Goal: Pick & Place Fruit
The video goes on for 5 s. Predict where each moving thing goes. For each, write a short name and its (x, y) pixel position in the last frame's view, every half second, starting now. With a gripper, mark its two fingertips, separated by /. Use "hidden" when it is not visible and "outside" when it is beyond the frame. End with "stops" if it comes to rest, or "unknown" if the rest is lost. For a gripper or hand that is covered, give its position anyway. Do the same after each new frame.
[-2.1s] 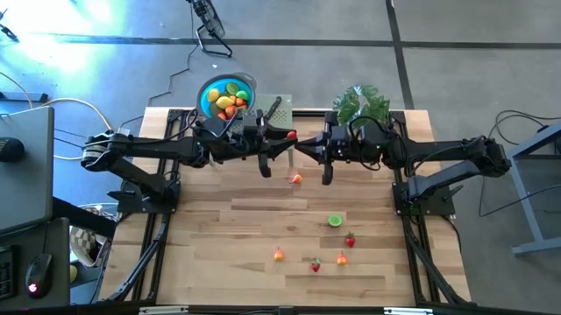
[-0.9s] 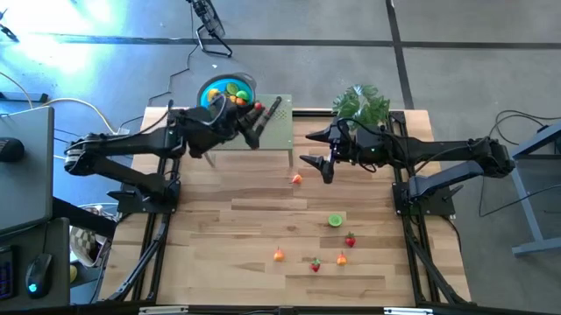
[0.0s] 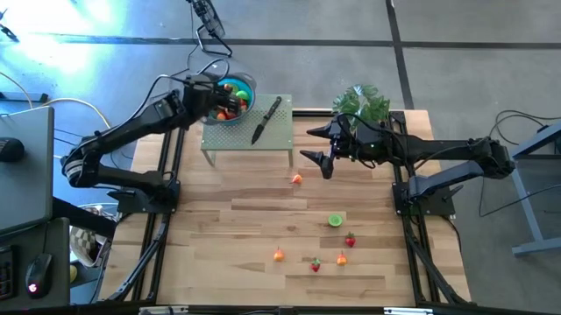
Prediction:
red strawberry: (228, 88) hidden hidden hidden (233, 101) hidden hidden hidden hidden hidden hidden
robot's left gripper: (227, 86)/(231, 88) (237, 91)/(241, 92) (238, 90)/(243, 92) (234, 87)/(244, 90) (237, 81)/(247, 84) (244, 86)/(252, 89) (249, 91)/(255, 94) (252, 94)/(258, 97) (257, 98)/(263, 102) (263, 108)/(268, 114) (267, 113)/(271, 121)

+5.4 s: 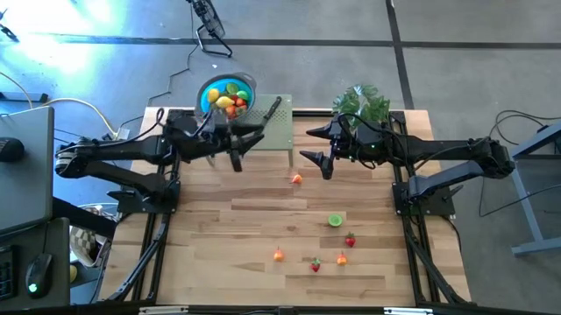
robot's left gripper: (262, 127)/(265, 135) (242, 143)/(243, 152) (241, 149)/(241, 158) (246, 155)/(247, 164) stops
robot's right gripper: (300, 151)/(307, 133) (300, 151)/(307, 133) (300, 151)/(307, 134) (300, 161)/(305, 146) (301, 181)/(306, 165) (299, 194)/(302, 178) (294, 187)/(297, 172) (295, 186)/(297, 173) (295, 188)/(297, 175) (295, 187)/(296, 176) (296, 186)/(296, 181)

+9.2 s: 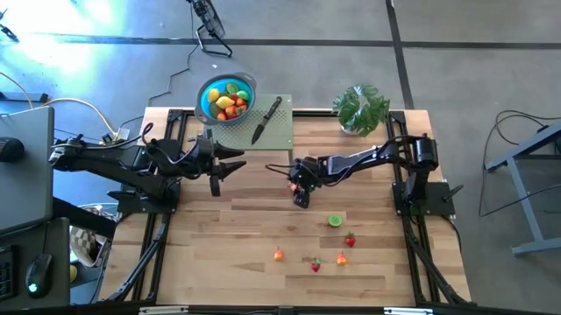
orange-red pear: (295, 187) (295, 188) (295, 189) (291, 188) (284, 167) (281, 157) (281, 154) (281, 151) stops
robot's left gripper: (245, 154)/(246, 163) (245, 154)/(246, 163) (245, 154)/(246, 163) (245, 154)/(246, 162) (245, 153)/(246, 162) (250, 152)/(251, 161) (262, 151)/(264, 160) (262, 145)/(262, 154) (266, 144)/(267, 152) (266, 141)/(267, 149) (273, 142)/(274, 150)
robot's right gripper: (292, 193)/(296, 182) (294, 195)/(297, 183) (293, 192)/(295, 187) (291, 199)/(292, 194) (281, 179)/(282, 173) (278, 153)/(279, 147) stops

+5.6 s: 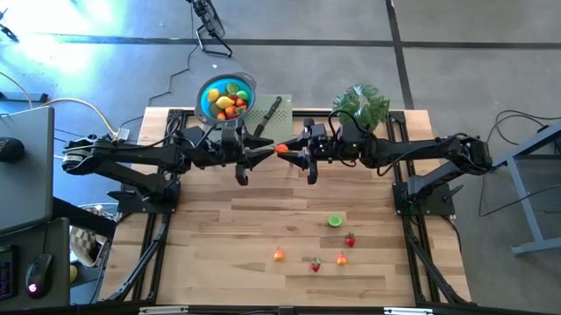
orange-red pear: (281, 149) (281, 149) (281, 149) (276, 145) (263, 129) (248, 110) (236, 99) (225, 92) (218, 88) hidden hidden
robot's left gripper: (274, 142)/(275, 151) (276, 146)/(276, 147) (276, 147)/(276, 147) (274, 145)/(274, 145) (255, 127)/(255, 127) (244, 103)/(244, 103) (230, 97)/(230, 97) (214, 88)/(214, 88) (217, 85)/(217, 85) (216, 79)/(220, 80) (220, 79)/(225, 80)
robot's right gripper: (278, 154)/(278, 147) (278, 154)/(278, 148) (278, 156)/(278, 146) (278, 161)/(278, 143) (280, 154)/(282, 138) (281, 149)/(284, 133) (284, 129)/(291, 114) (289, 114)/(298, 101) stops

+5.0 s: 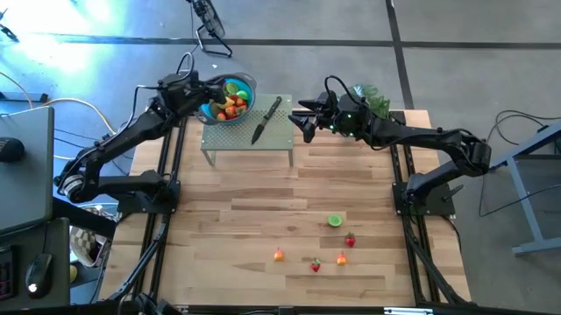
green lime half: (335, 220) (335, 220) (335, 220) (335, 220) (335, 220) (335, 220) (335, 220) (335, 220) (335, 220) (327, 218) (318, 215)
robot's left gripper: (220, 79)/(225, 80) (241, 99)/(245, 101) (254, 134)/(257, 138) (258, 152)/(260, 158) (247, 161)/(248, 169) stops
robot's right gripper: (289, 116)/(298, 104) (285, 124)/(293, 111) (285, 125)/(291, 111) (289, 149)/(294, 131) (290, 159)/(298, 140) (310, 192)/(316, 175) (326, 202)/(340, 192) (329, 216)/(344, 206) (329, 225)/(342, 214) (327, 227)/(337, 218) (327, 227)/(336, 218)

